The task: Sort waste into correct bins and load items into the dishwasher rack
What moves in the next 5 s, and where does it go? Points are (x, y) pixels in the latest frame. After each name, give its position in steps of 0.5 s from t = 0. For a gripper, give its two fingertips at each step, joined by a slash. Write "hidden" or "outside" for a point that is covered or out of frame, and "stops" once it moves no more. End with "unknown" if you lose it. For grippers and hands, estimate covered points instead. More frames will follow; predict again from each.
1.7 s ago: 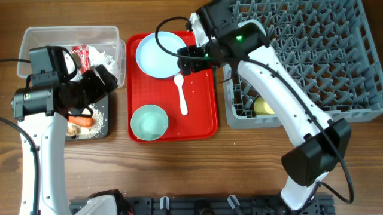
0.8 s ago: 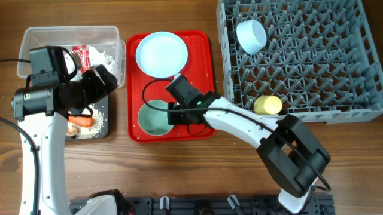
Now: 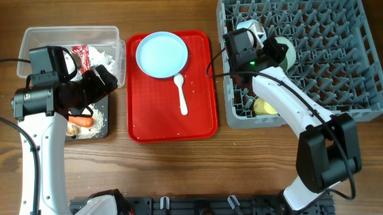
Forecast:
green bowl: (281, 54) (267, 67) (259, 75) stops
light blue plate: (162, 55) (162, 55) (162, 55) (162, 55) (165, 64) (214, 37) (274, 32) (294, 46) stops
white plastic spoon: (181, 94) (181, 94) (181, 94) (181, 94) (185, 98) stops
robot's right gripper: (286, 47)/(286, 47) (228, 75)/(243, 52) (163, 84)/(189, 65) (171, 55)/(195, 52) (188, 69)/(189, 69) (215, 27)/(215, 27) (329, 15)/(330, 15) (282, 41)/(315, 37) (188, 75)/(212, 83) (191, 102)/(206, 111) (191, 90)/(198, 93)

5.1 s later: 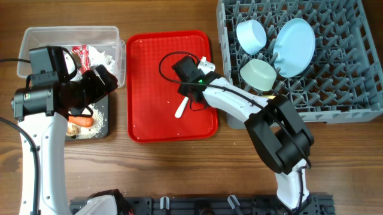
white plastic spoon: (187, 99) (184, 95) (183, 96) (239, 80) (296, 85) (301, 93) stops
robot's left gripper: (90, 97)/(115, 79) (90, 97)/(115, 79) (90, 97)/(115, 79) (90, 97)/(115, 79) (90, 97)/(115, 79) (90, 97)/(115, 79) (90, 97)/(115, 79) (90, 97)/(115, 79) (90, 97)/(115, 79) (89, 97)/(115, 79) (95, 112)/(125, 108)
robot's right gripper: (190, 88)/(195, 90) (179, 78)/(192, 78) (178, 81)/(183, 81) (213, 52)/(214, 51) (329, 78)/(329, 79) (316, 57)/(334, 82) (311, 114)/(348, 124) (287, 98)/(325, 94) (270, 110)/(301, 108) stops

